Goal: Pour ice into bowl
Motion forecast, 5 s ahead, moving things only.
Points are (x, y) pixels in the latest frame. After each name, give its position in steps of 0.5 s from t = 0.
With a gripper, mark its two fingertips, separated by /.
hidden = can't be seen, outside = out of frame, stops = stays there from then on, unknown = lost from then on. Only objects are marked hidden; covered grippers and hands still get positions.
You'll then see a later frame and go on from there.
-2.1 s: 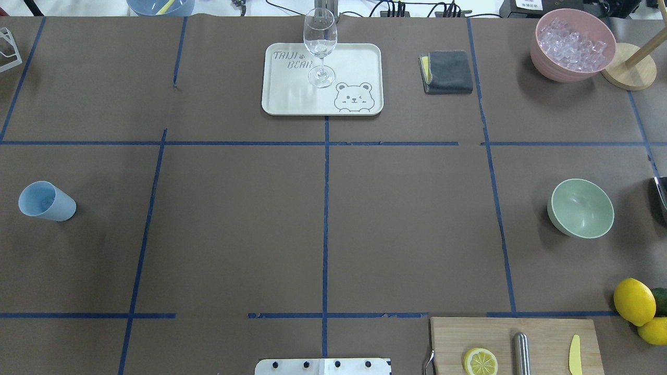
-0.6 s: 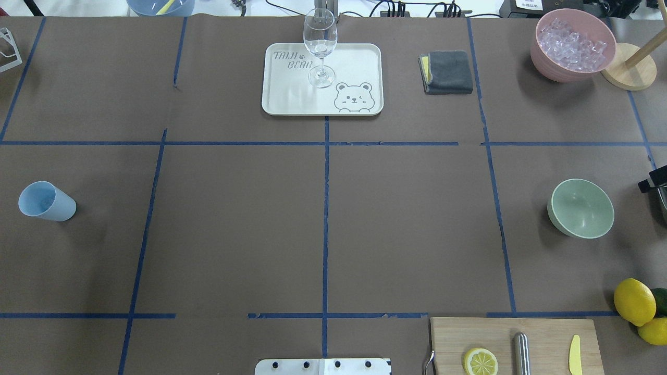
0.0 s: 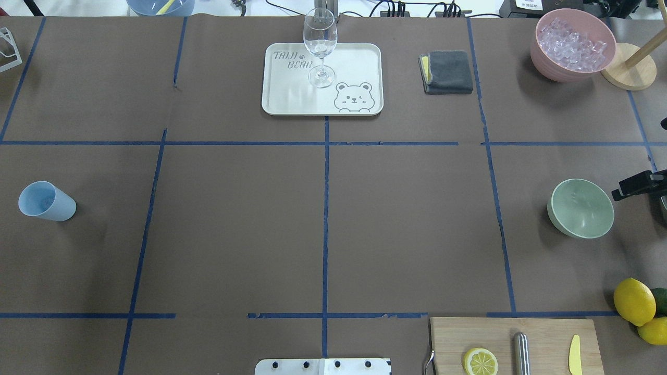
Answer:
green bowl: (580, 208) (578, 209) (576, 209) (530, 203) (437, 189) (353, 182) (293, 191) (288, 199) stops
robot's left gripper: outside outside outside outside outside outside outside outside outside outside outside/(30, 172)
robot's right gripper: (615, 197)/(650, 195) (595, 205)/(622, 202) (593, 210)/(600, 209) (575, 193)/(577, 193) (486, 185)/(487, 186) (363, 198)/(365, 199) (312, 208)/(313, 209) (307, 212)/(314, 216) (322, 174)/(355, 199) (365, 154)/(399, 184) (400, 148)/(434, 176)

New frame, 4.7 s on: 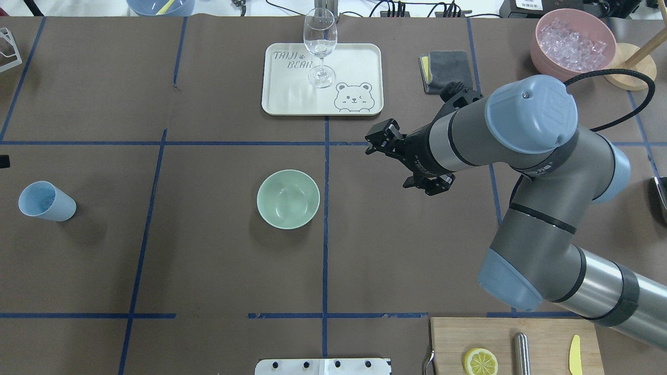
light blue cup: (47, 201) (47, 201) (47, 201) (47, 201) (47, 201) (47, 201) (47, 201) (47, 201) (47, 200) (56, 190) (69, 176)
robot's left gripper: outside/(13, 163) outside/(32, 180) outside/(40, 201) outside/(38, 214) (12, 218)/(54, 218) (33, 221)/(74, 221) (35, 214)/(75, 214) (36, 202)/(76, 201) (36, 199)/(77, 197) (42, 197)/(80, 195) (58, 177)/(87, 180)
robot's right gripper: (377, 151)/(410, 181) (414, 145)/(449, 172) (420, 141)/(455, 169) (422, 139)/(456, 167) stops

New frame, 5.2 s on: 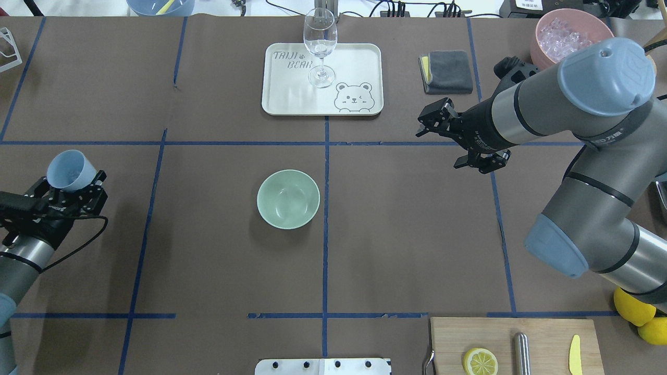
light blue cup: (73, 172) (148, 149) (209, 148) (233, 155) (249, 168) (247, 169) (248, 173) (250, 177) (245, 171) (238, 163) (224, 158)
small batch of ice cubes: hidden (180, 145) (210, 152) (231, 159) hidden hidden (293, 201) (289, 204) stops
robot's left gripper: (76, 166)/(104, 172) (147, 136)/(177, 148) (203, 134)/(233, 150) (229, 138)/(253, 159) (242, 142)/(249, 166) (249, 145)/(241, 168) (252, 152)/(240, 173) (255, 156)/(242, 178) (252, 144)/(249, 169) (227, 143)/(248, 165) (215, 149)/(247, 159)
robot's right gripper: (420, 134)/(455, 163) (426, 130)/(460, 159) (431, 126)/(466, 156) (435, 126)/(469, 156) (438, 124)/(471, 154) (437, 124)/(471, 154) (437, 124)/(471, 154) (437, 123)/(471, 153) (439, 119)/(473, 150) (440, 116)/(474, 147) (441, 114)/(474, 145)

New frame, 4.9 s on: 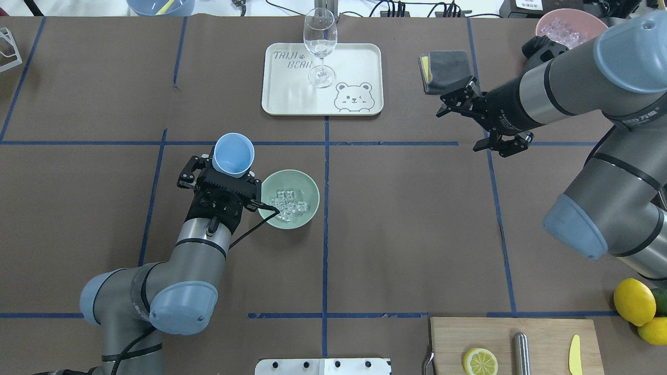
light blue cup: (233, 156) (197, 163) (136, 173) (42, 186) (28, 195) (38, 197) (46, 199) (48, 202) (50, 205) stops
robot's left gripper: (218, 147)/(249, 159) (192, 158)/(224, 163) (123, 176)/(155, 177) (37, 183)/(70, 182) (31, 192)/(60, 191) (44, 195)/(72, 195) (48, 196)/(76, 196) (50, 198)/(79, 198) (46, 205)/(85, 206) (38, 217)/(77, 220) (42, 227)/(80, 231)

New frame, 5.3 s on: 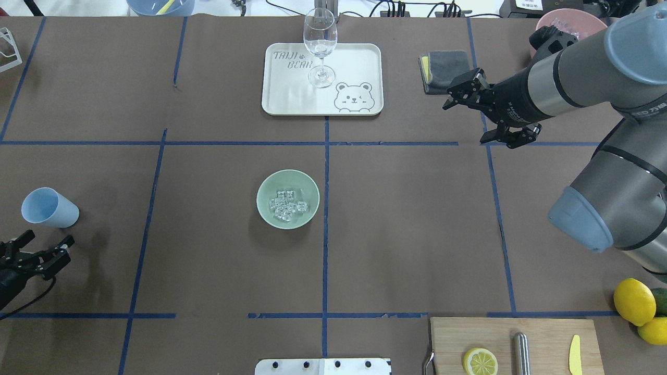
green bowl: (288, 199) (288, 199) (288, 199) (288, 199) (288, 199) (288, 199) (288, 199) (288, 199) (288, 199) (308, 188) (381, 168)
small batch of ice cubes: (288, 205) (288, 205) (288, 205) (288, 205) (288, 205) (288, 205) (288, 205) (288, 205) (288, 205) (308, 194) (378, 173)
robot's left gripper: (35, 233)/(72, 238) outside/(27, 259) outside outside outside outside outside outside stops
robot's right gripper: (446, 107)/(480, 137) (448, 107)/(482, 137) (450, 109)/(484, 139) (449, 111)/(484, 140) (429, 118)/(464, 145) (390, 129)/(427, 153) (339, 151)/(375, 173) (300, 182)/(337, 197) (299, 202)/(333, 212) (326, 196)/(330, 197) (404, 175)/(405, 176)

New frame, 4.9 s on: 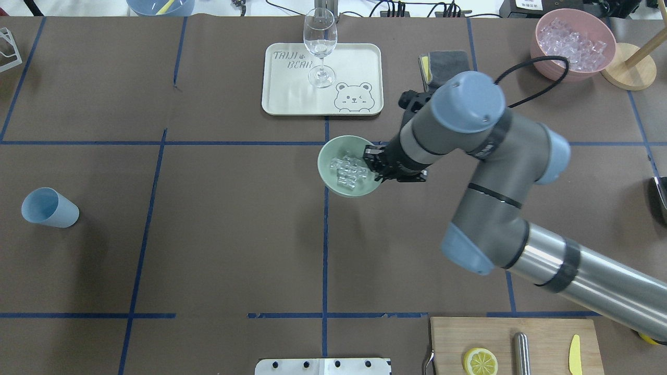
green bowl: (350, 166) (472, 176) (583, 198) (576, 198) (567, 194) (559, 200) stops
small batch of ice cubes: (349, 172) (463, 181) (570, 204) (562, 204) (555, 201) (544, 204) (551, 204) stops
robot's right gripper: (378, 178)/(379, 179) (502, 181)/(504, 182) (609, 197)/(610, 197) (601, 198)/(603, 198) (589, 195)/(590, 195) (579, 193)/(589, 193) (603, 161)/(637, 163) outside outside outside outside

